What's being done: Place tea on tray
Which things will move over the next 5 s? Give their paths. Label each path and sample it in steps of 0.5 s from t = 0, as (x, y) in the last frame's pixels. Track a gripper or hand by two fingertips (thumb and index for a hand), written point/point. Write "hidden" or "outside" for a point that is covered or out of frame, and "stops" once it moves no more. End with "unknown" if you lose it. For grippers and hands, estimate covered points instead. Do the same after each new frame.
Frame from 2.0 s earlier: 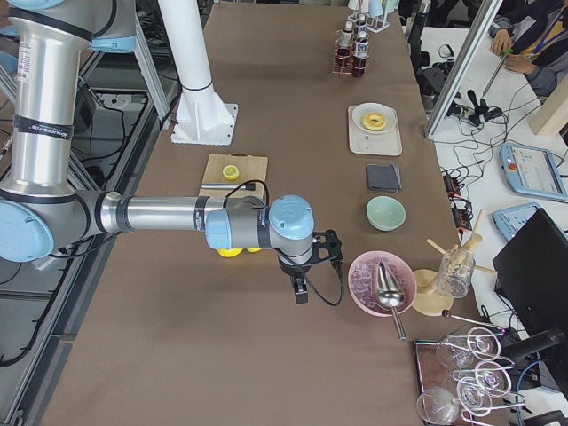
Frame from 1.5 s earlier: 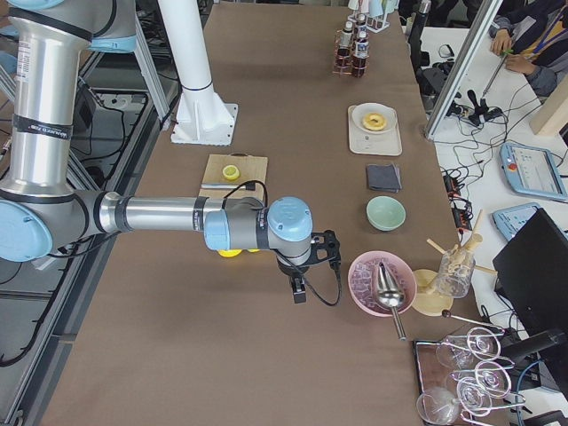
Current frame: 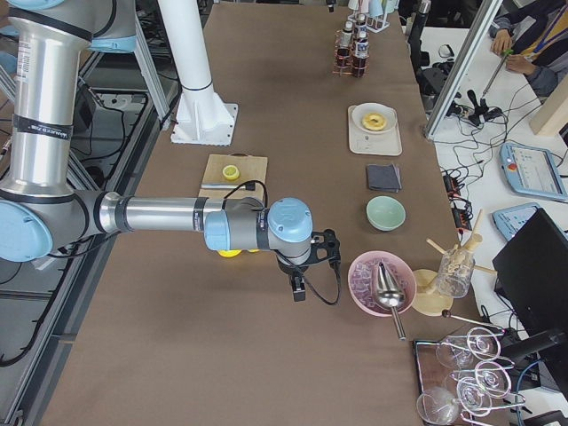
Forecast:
dark tea bottle with white cap: (343, 46) (343, 46) (343, 46) (343, 46) (344, 42) (345, 38) (346, 33) (346, 22) (336, 27) (322, 39) (313, 63)
metal rod with green handle: (496, 72) (496, 72) (496, 72) (496, 72) (496, 72) (496, 71) (496, 71) (495, 68) (495, 64) (494, 60) (492, 54)
hand on the left: (509, 48)/(503, 53) (509, 48)/(503, 53) (509, 48)/(503, 53) (509, 48)/(503, 53) (509, 48)/(503, 53) (509, 47)/(503, 53) (509, 47)/(503, 52) (513, 42)/(507, 48) (514, 37)/(508, 43) (514, 33)/(508, 39) (514, 29)/(507, 33)
robot's left gripper: (334, 6)/(331, 14) (343, 18)/(341, 26) (348, 24)/(346, 31) (348, 26)/(347, 32) (348, 28)/(347, 31) (349, 24)/(348, 27) (350, 14)/(349, 17) (349, 1)/(348, 3) outside/(337, 2) (323, 27)/(323, 30) (310, 64)/(310, 68)

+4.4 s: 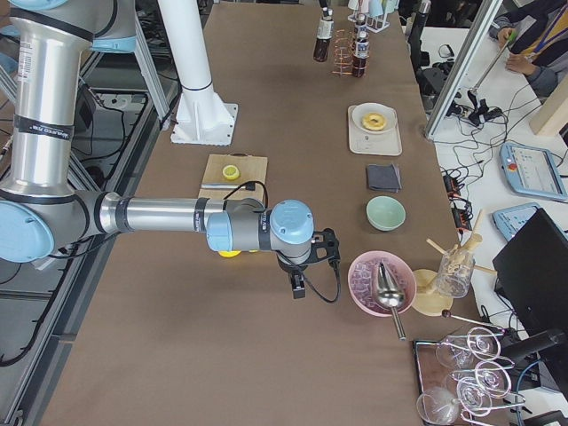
dark tea bottle with white cap: (323, 36) (314, 60) (306, 84) (297, 107) stops
metal rod with green handle: (494, 61) (493, 54) (491, 47) (489, 40) (495, 27) (493, 34) (491, 43) (490, 53) stops
hand on the left: (514, 34)/(508, 39) (514, 29)/(507, 34) (513, 25)/(506, 29) (513, 20)/(505, 23) (523, 3)/(517, 5) (520, 12)/(513, 14) (517, 23)/(509, 27) (515, 39)/(508, 43) stops
robot's left gripper: (325, 23)/(324, 26) (311, 61)/(311, 65) (303, 82)/(302, 86) (300, 88)/(300, 93) (299, 89)/(299, 94) (298, 89)/(298, 95) (299, 79)/(298, 91) (313, 60)/(311, 71) (328, 38)/(324, 49) (334, 20)/(329, 29) (336, 14)/(331, 22)
robot's right gripper: (292, 259)/(298, 290) (292, 259)/(298, 290) (291, 259)/(297, 290) (291, 260)/(296, 291) (291, 259)/(297, 290) (293, 257)/(299, 288) (302, 239)/(310, 268) (315, 189)/(320, 215) (310, 134)/(314, 156) (301, 97)/(302, 116) (293, 82)/(295, 97)

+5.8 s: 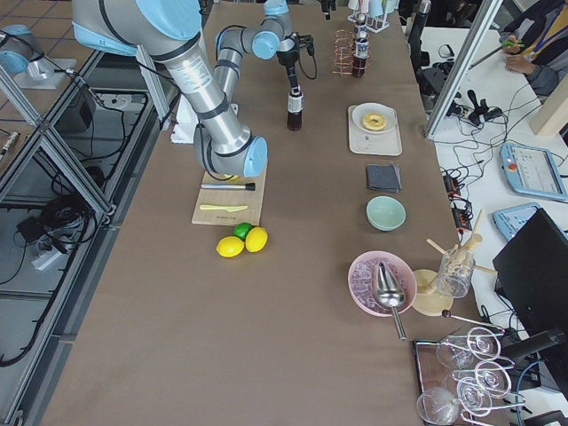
dark tea bottle with white cap: (295, 108) (295, 108) (305, 109) (332, 109) (358, 110) (370, 119) (380, 127) stops
robot's left gripper: (334, 13)/(328, 21) (334, 13)/(328, 21) (334, 13)/(328, 21) (331, 9)/(326, 16) outside/(312, 5) outside/(311, 1) outside outside outside outside/(305, 0) outside/(305, 3)
robot's right gripper: (294, 81)/(296, 93) (294, 85)/(296, 94) (296, 87)/(297, 92) (318, 81)/(320, 85) (358, 87)/(359, 91) (381, 97)/(384, 101) (384, 103)/(387, 108) (383, 105)/(386, 110) (382, 104)/(385, 110) (381, 101)/(386, 115) (376, 125)/(384, 144)

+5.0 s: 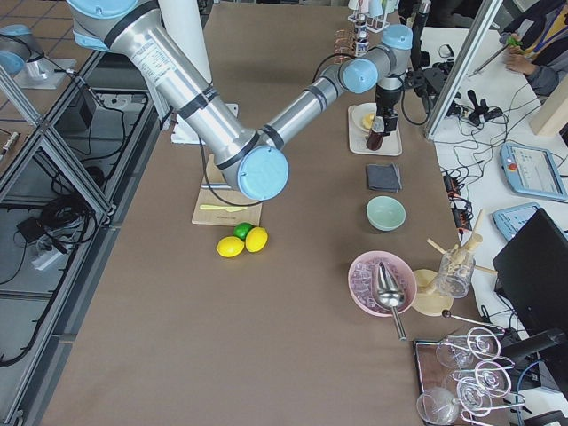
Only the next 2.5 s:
robot's left gripper: outside/(305, 3) outside outside stops
robot's right gripper: (377, 124)/(384, 142) (354, 188)/(364, 211) (321, 241)/(331, 268) (303, 259)/(311, 290) stops

